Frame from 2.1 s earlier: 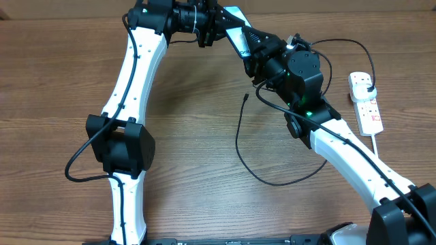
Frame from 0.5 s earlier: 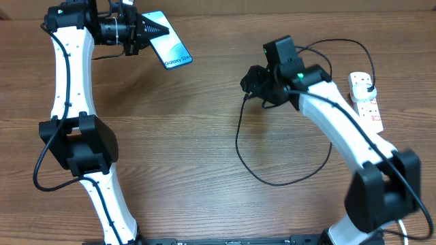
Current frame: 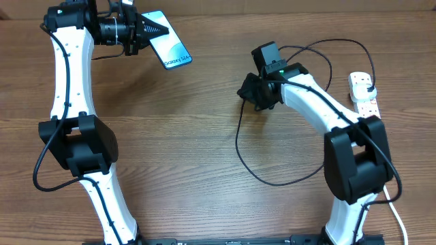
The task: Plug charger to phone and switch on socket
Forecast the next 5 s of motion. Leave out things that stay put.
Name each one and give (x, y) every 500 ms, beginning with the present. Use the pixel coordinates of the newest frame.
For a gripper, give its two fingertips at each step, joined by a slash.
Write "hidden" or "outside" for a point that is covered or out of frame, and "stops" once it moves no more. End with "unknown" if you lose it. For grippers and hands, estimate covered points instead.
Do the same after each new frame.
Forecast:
Galaxy smartphone: (167, 39) (167, 40) (167, 40) (167, 40) (167, 41) (167, 41) (177, 42) (180, 40) (182, 39) (184, 37) (189, 38)
black charger cable plug: (245, 97) (244, 97) (244, 97) (243, 97) (241, 97) (232, 81) (233, 73) (224, 72) (212, 72) (203, 72) (203, 73)
robot's left gripper: (167, 31)/(167, 31) (167, 32)/(167, 31) (167, 32)/(167, 31) (167, 32)/(167, 31) (167, 32)/(167, 32) (167, 33)/(167, 32) (178, 33)/(178, 32) (182, 30)/(182, 30) (185, 28)/(185, 27) stops
robot's right gripper: (243, 95)/(252, 100) (242, 100)/(249, 104) (241, 103)/(249, 107) (239, 104)/(246, 107) (243, 105)/(243, 105) (231, 93)/(231, 93) (236, 86)/(236, 86) (214, 93)/(214, 93) (208, 87)/(208, 87) stops

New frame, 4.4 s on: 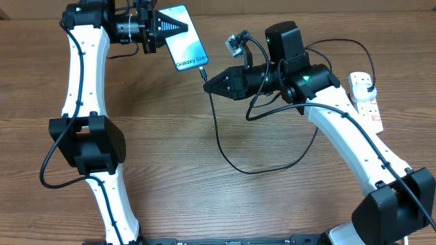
Galaxy smartphone: (183, 37) (188, 38) (193, 38) (194, 38) (193, 38) (193, 38) (193, 38) (191, 36) (195, 38) stops
robot's left gripper: (186, 28)/(186, 27) (186, 26)/(186, 25) (194, 28)/(194, 28) (197, 29)/(197, 28) (196, 29)/(196, 28) (195, 29)/(195, 29) (195, 29)/(195, 29) (195, 27)/(195, 27) (199, 29)/(199, 28) stops

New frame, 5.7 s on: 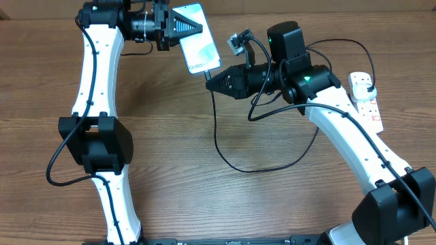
robot's right gripper: (211, 82)/(211, 82) (210, 81)/(210, 81) (212, 83)/(213, 82) (216, 82)/(221, 81) (219, 87)/(223, 85) (215, 88)/(216, 86) (214, 85)/(215, 84) (214, 86)/(215, 84) (210, 89)/(211, 89) stops

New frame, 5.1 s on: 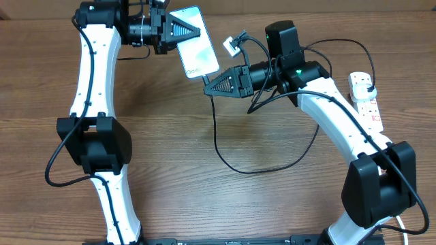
Galaxy smartphone: (194, 42) (194, 44) (194, 45) (193, 47) (192, 54) (188, 66) (188, 84) (188, 100) (187, 110) (187, 114) (190, 114)
black charger cable plug: (206, 80) (205, 81) (205, 83) (204, 86) (201, 92) (194, 102) (193, 116) (193, 129) (194, 137) (194, 141) (196, 140)
robot's left gripper: (200, 33)/(200, 33) (200, 33)/(200, 33) (200, 39)/(200, 39) (200, 38)/(200, 38) (197, 46)/(197, 46) (191, 57)/(191, 57) (192, 79)/(192, 78) (190, 96)/(190, 96) (189, 106)/(190, 106) (185, 110)/(188, 108) (182, 112)/(191, 105)
robot's right gripper: (208, 88)/(208, 88) (207, 88)/(207, 88) (206, 92)/(206, 92) (209, 86)/(210, 85) (211, 84)/(215, 83) (212, 85)/(217, 85) (217, 90)/(226, 92) (220, 92)/(230, 93) stops

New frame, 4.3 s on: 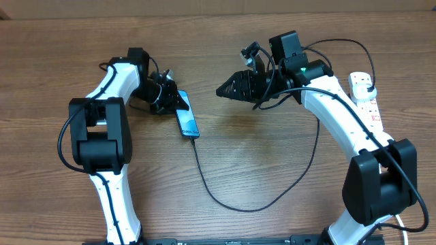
robot's left gripper: (186, 109)/(188, 108) (182, 112)/(189, 107) (181, 114)/(191, 106) (178, 114)/(189, 107) (146, 86)/(157, 79) (128, 32)/(141, 26) (117, 30)/(148, 18) stops
robot's right gripper: (220, 93)/(230, 94) (220, 93)/(230, 94) (220, 93)/(230, 94) (222, 94)/(233, 96) (233, 100)/(244, 101) (306, 72)/(306, 72) (403, 70)/(403, 70) (412, 91)/(412, 91) (394, 99)/(394, 99) (386, 101)/(386, 101) (377, 100)/(377, 100)

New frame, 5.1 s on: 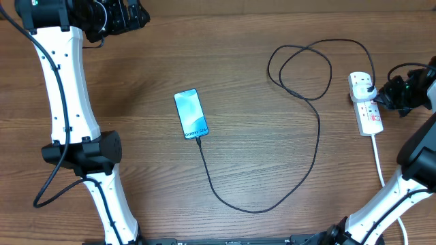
robot's right gripper: (376, 100)/(376, 100) (375, 101)/(375, 101) (374, 102)/(374, 102) (374, 102)/(374, 102) (371, 104)/(371, 104) (374, 101)/(374, 101) (403, 83)/(403, 83) (382, 54)/(382, 54) (334, 76)/(358, 78) (327, 85)/(365, 90) (331, 71)/(370, 75)

